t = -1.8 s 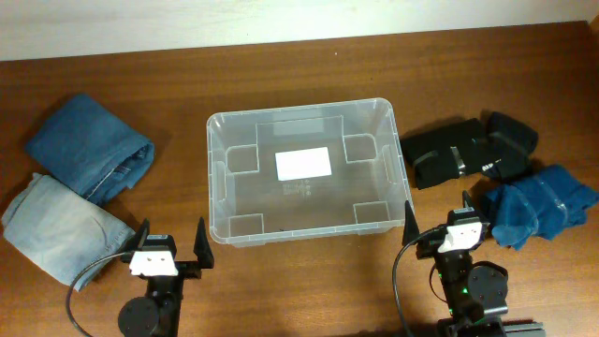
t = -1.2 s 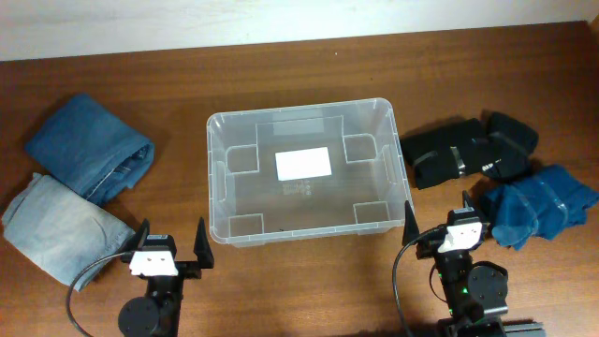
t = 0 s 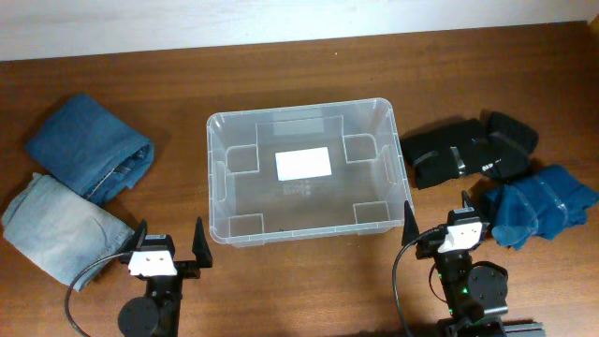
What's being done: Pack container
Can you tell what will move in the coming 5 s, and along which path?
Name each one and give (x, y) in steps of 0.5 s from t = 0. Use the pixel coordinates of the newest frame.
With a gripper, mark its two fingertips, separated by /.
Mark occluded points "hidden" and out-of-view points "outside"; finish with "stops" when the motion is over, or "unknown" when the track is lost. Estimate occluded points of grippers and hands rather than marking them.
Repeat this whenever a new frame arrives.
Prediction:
taped blue cloth bundle: (537, 205) (537, 205) (537, 205) (537, 204) (534, 201) (523, 196) (428, 152) (330, 128) (263, 168) (260, 181) (261, 180)
robot's left gripper: (147, 220)/(198, 218) (133, 210)/(187, 205) (133, 173)/(186, 166) (131, 164)/(185, 157) (130, 163)/(184, 155) (130, 162)/(184, 155) (128, 163)/(182, 155) (89, 193)/(141, 171) stops
robot's right gripper: (408, 202)/(456, 195) (419, 208)/(467, 209) (426, 193)/(478, 195) (542, 198)/(574, 237) (532, 200)/(545, 236) (522, 205)/(524, 210) (525, 129)/(529, 132) (322, 133)/(327, 132) (259, 184)/(264, 185) (284, 152)/(327, 149) (467, 118)/(503, 147)

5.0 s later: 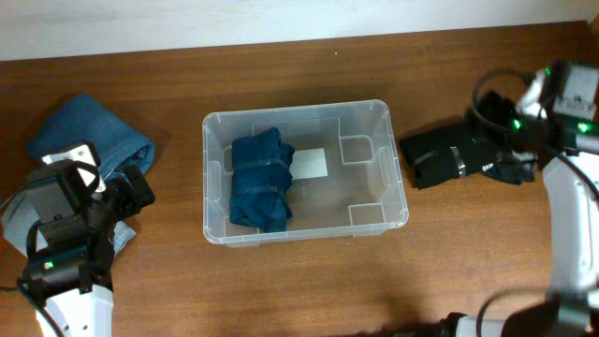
large black cloth bundle: (446, 153) (444, 153) (444, 151) (379, 162) (342, 176) (343, 182) stops
small black cloth bundle: (507, 148) (507, 148) (507, 148) (507, 148) (507, 148) (507, 148) (506, 148) (497, 146) (428, 124) (346, 127) (312, 173)
robot's right gripper: (467, 118)/(503, 147) (440, 150)/(464, 178) (443, 158)/(444, 159) (399, 138)/(402, 138) (340, 194)/(358, 187) (424, 90)/(477, 96) (514, 138)/(547, 161) (496, 149)/(499, 151) (488, 92)/(488, 92) (323, 144)/(324, 144) (304, 177)/(336, 174)

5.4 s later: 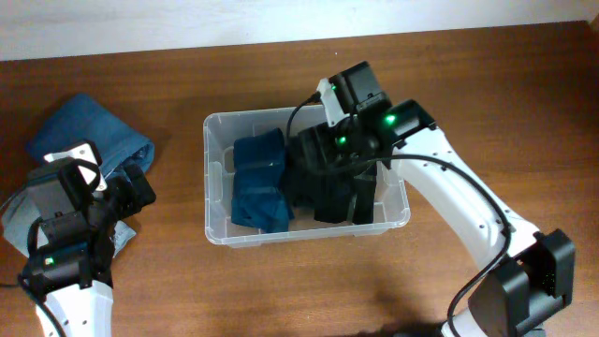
folded light blue jeans: (66, 230) (66, 230) (66, 230) (72, 224) (111, 193) (193, 133) (283, 136) (349, 171) stops
folded dark blue jeans: (91, 149) (91, 149) (91, 149) (93, 144) (97, 138) (99, 137) (100, 137) (100, 137) (100, 137) (102, 135) (112, 123)
robot's left gripper: (90, 193)/(140, 171) (90, 193)/(140, 171) (30, 262)/(60, 218) (47, 274)/(66, 235) (79, 228)/(80, 224) (111, 134)/(115, 132) (324, 140)/(330, 141) (316, 175)/(356, 168) (83, 135)/(116, 99) (79, 177)/(93, 141) (104, 147)/(104, 145)
robot's right gripper: (300, 150)/(341, 136) (298, 193)/(325, 178) (368, 130)/(416, 120) (367, 136)/(415, 127) (367, 137)/(414, 127) (398, 123)/(451, 118) (457, 124)/(513, 134) (456, 125)/(512, 134) (456, 124)/(512, 134) (451, 128)/(506, 137) (451, 130)/(506, 139)

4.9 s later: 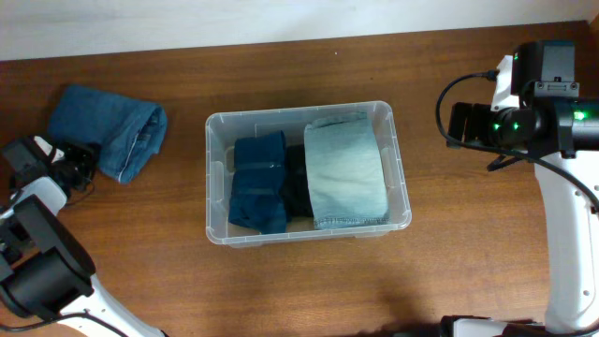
folded dark blue jeans: (107, 131) (128, 99) (169, 106) (225, 148) (263, 175) stops
robot's left gripper: (99, 153)/(102, 144) (113, 129)/(114, 125) (223, 152)/(228, 150) (243, 170)/(262, 172) (210, 107)/(212, 107) (246, 148)/(249, 148) (134, 122)/(185, 116) (105, 199)/(167, 191) (127, 271)/(184, 262) stops
robot's right gripper: (451, 129)/(506, 138) (451, 131)/(506, 140) (449, 131)/(504, 140) (449, 131)/(504, 140) (449, 131)/(504, 140) (448, 131)/(502, 140) (384, 107)/(435, 95) (408, 197)/(462, 180) (413, 229)/(465, 212) (411, 196)/(463, 186) (408, 202)/(456, 195)

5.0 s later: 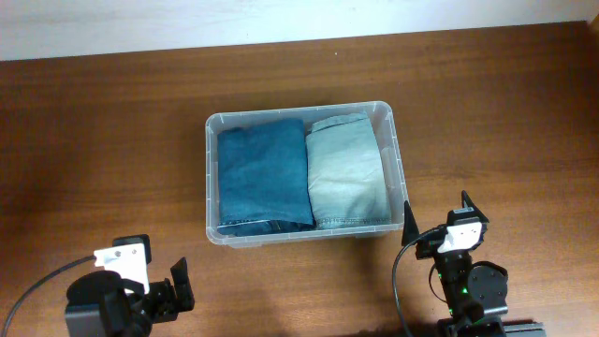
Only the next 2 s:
robot's left gripper: (127, 271)/(184, 262) (127, 270)/(184, 261) (152, 222)/(203, 222) (142, 222)/(193, 217) (142, 222)/(193, 217)

